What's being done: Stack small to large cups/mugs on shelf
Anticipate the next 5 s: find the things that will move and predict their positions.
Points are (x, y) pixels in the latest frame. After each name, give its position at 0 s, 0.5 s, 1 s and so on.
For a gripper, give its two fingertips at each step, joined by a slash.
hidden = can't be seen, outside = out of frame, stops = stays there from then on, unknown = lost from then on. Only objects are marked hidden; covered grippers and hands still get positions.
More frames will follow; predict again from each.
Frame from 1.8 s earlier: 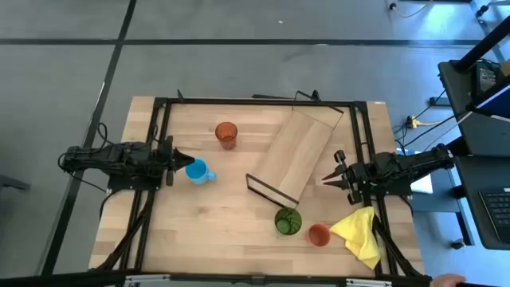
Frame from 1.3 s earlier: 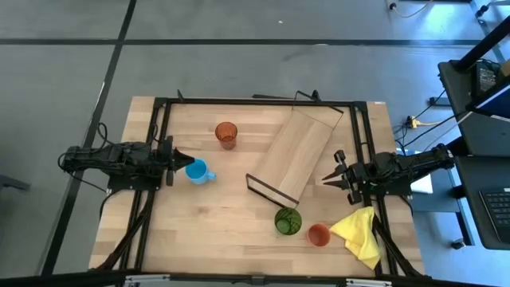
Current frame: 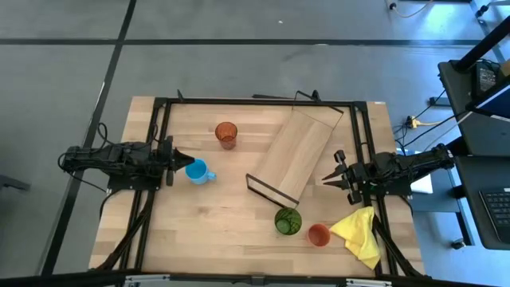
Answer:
robot's left gripper: (195, 160)/(195, 161) (195, 160)/(195, 161) (196, 157)/(196, 159) (193, 148)/(193, 149) (167, 128)/(166, 130) (142, 106)/(141, 107) (153, 110)/(152, 111) (171, 145)/(172, 147) (183, 160)/(185, 165) (189, 158)/(191, 165) (196, 158)/(198, 164)
robot's right gripper: (324, 183)/(322, 180) (323, 179)/(322, 176) (341, 155)/(341, 151) (362, 134)/(360, 131) (365, 131)/(364, 128) (364, 132)/(362, 129) (366, 130)/(365, 127) (367, 130)/(365, 127) (364, 134)/(362, 131) stops

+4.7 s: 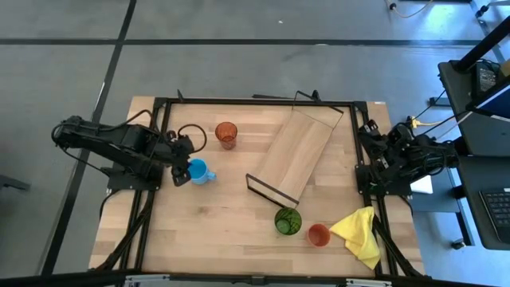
robot's left gripper: (191, 159)/(193, 165) (200, 155)/(203, 161) (204, 149)/(207, 155) (201, 143)/(204, 149) (201, 143)/(204, 149) (200, 140)/(203, 146) (199, 141)/(201, 147) (199, 138)/(201, 144) stops
robot's right gripper: (359, 136)/(357, 133) (388, 112)/(386, 110) (355, 111)/(355, 108) (354, 100)/(352, 97) (326, 120)/(327, 118) (330, 187)/(332, 185) (326, 217)/(328, 215) (324, 232)/(326, 230) (319, 230)/(321, 228) (327, 224)/(331, 220) (325, 230)/(329, 226)

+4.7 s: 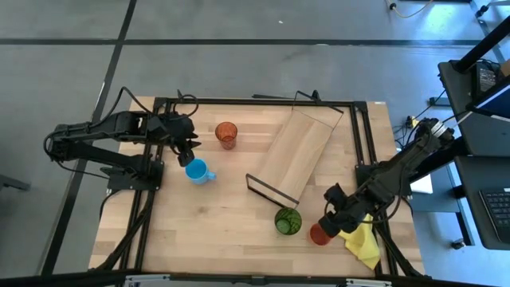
small red cup: (320, 234) (320, 234) (320, 234) (321, 232) (324, 216) (321, 183) (310, 166) (296, 165) (290, 165) stops
robot's right gripper: (327, 225)/(331, 221) (325, 229)/(329, 225) (325, 229)/(329, 225) (327, 226)/(327, 226) (325, 212)/(325, 212) (337, 173)/(338, 173) (318, 159)/(318, 158) (303, 157)/(304, 157) (298, 161)/(298, 160) stops

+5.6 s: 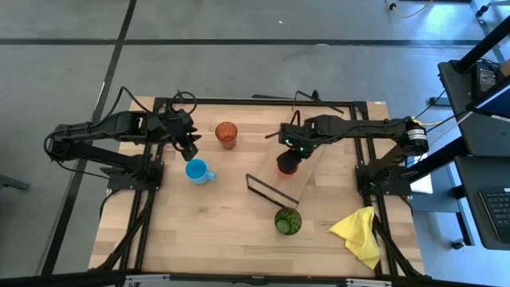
robot's left gripper: (198, 130)/(201, 136) (198, 133)/(201, 139) (184, 151)/(187, 157) (189, 157)/(192, 163) (192, 156)/(194, 162) (191, 160)/(193, 166) (192, 162)/(194, 168) (197, 155)/(199, 160) (191, 156)/(194, 161) (192, 158)/(194, 163) (193, 160)/(195, 164)
robot's right gripper: (290, 159)/(295, 156) (276, 129)/(281, 124) (274, 107)/(278, 103) (275, 104)/(283, 97) (277, 97)/(286, 89) (278, 97)/(286, 89) (279, 95)/(287, 87) stops

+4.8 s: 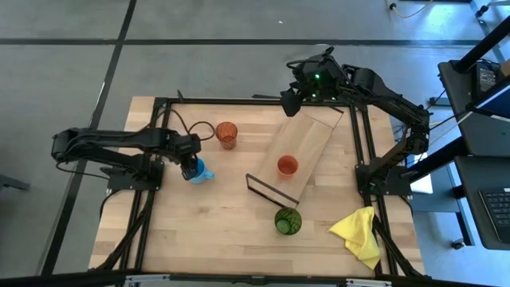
small red cup: (288, 167) (288, 167) (288, 167) (288, 167) (288, 167) (288, 167) (288, 167) (293, 167) (315, 163) stops
blue mug: (198, 171) (200, 170) (208, 164) (220, 155) (235, 155) (251, 154) (261, 160) (266, 171) (271, 177) (276, 179) (278, 182)
robot's left gripper: (192, 159)/(194, 165) (196, 160)/(197, 162) (200, 160)/(200, 160) (212, 132)/(212, 132) (240, 117)/(240, 117) (255, 136)/(255, 136) (260, 148)/(260, 148) (269, 161)/(269, 161) (272, 166)/(272, 166) (274, 166)/(274, 166) (277, 170)/(277, 171)
robot's right gripper: (281, 93)/(290, 85) (282, 95)/(291, 87) (285, 96)/(294, 88) (291, 96)/(301, 88) (335, 74)/(345, 70) (367, 80)/(377, 78) (350, 84)/(360, 81) (345, 81)/(354, 78) stops

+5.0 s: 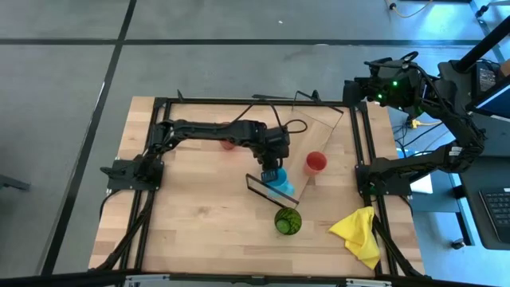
robot's left gripper: (277, 170)/(277, 171) (277, 169)/(277, 169) (277, 168)/(277, 170) (277, 170)/(277, 171) (278, 172)/(278, 174) (278, 169)/(279, 172) (281, 158)/(282, 160) (286, 159)/(286, 162) (276, 127)/(277, 130) (266, 121)/(267, 124) (264, 116)/(266, 119)
robot's right gripper: (345, 82)/(354, 79) (345, 82)/(354, 79) (345, 82)/(354, 79) (345, 83)/(355, 80) (346, 83)/(355, 80) (346, 83)/(355, 80) (347, 86)/(357, 84) (351, 113)/(352, 113) (333, 153)/(333, 153) (325, 162)/(325, 162) (315, 162)/(315, 162)

